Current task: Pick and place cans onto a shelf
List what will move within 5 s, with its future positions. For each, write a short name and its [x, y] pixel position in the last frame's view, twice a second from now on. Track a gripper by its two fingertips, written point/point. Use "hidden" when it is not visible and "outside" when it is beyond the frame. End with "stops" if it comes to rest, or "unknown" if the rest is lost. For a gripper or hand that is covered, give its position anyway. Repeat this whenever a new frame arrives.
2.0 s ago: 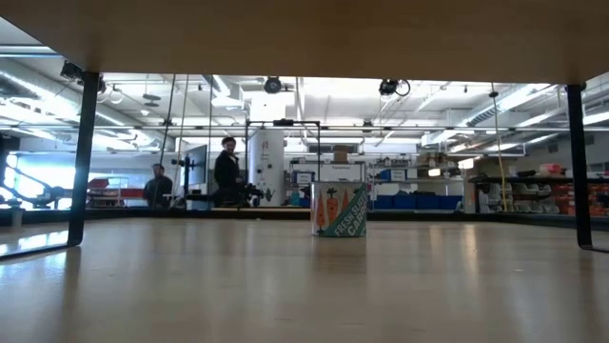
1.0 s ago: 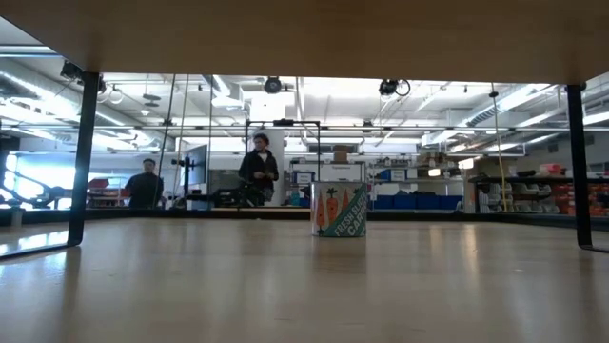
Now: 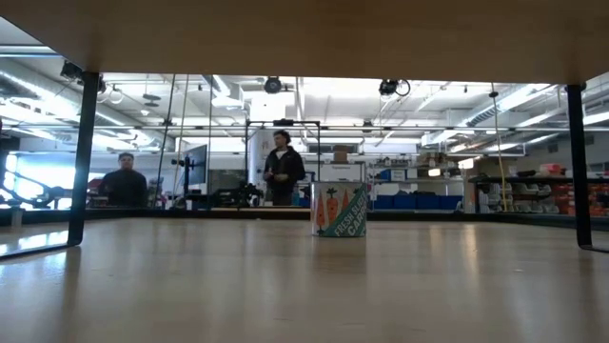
left gripper: outside outside outside outside outside outside [142, 135]/[174, 142] [180, 131]/[213, 132] [218, 127]/[253, 122] [229, 134]/[267, 130] [213, 156]/[252, 157]

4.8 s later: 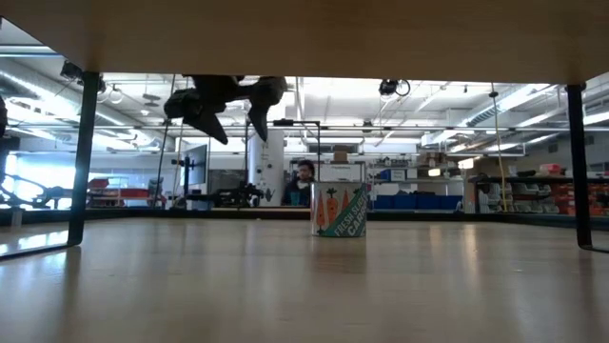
left gripper: [226, 144]/[265, 142] [195, 174]/[233, 178] [176, 196]/[209, 205] [199, 186]/[222, 189] [211, 176]/[237, 170] [267, 157]/[288, 137] [315, 161]/[335, 142] [314, 166]/[333, 156] [312, 170]/[331, 165] [311, 172]/[328, 166] [312, 182]/[326, 176]

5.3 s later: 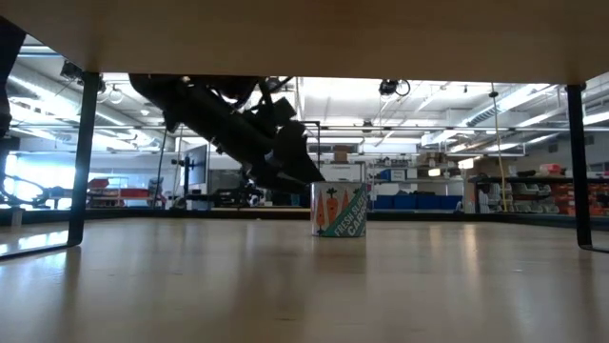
can of sliced carrots: [339, 209] [348, 209] [356, 210] [358, 210] [360, 210] [357, 210] [355, 178] [348, 104] [340, 63] hidden hidden
left gripper: [311, 191]/[326, 186] [330, 179]/[346, 172] [346, 172]/[363, 162] [347, 182]/[365, 174] [367, 173]/[388, 165] [362, 195]/[378, 193] [358, 174]/[371, 174] [357, 124]/[368, 119] outside outside outside

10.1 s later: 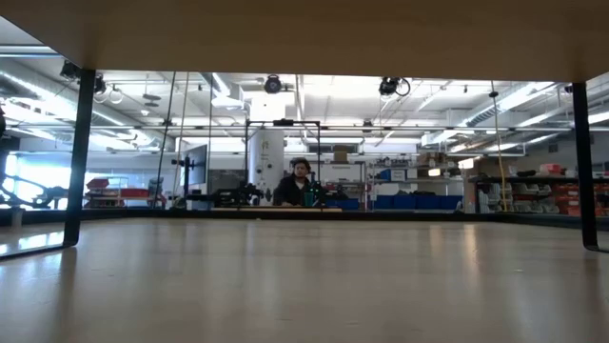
left gripper: outside outside outside outside outside [164, 88]/[156, 76] [160, 80]/[158, 76] [161, 81]/[159, 78] [145, 71]/[144, 67] [154, 71]/[153, 68] [154, 71]/[153, 68]
right gripper: outside outside outside outside outside [475, 77]/[477, 74] [471, 86]/[472, 83] [470, 91]/[471, 87] stops

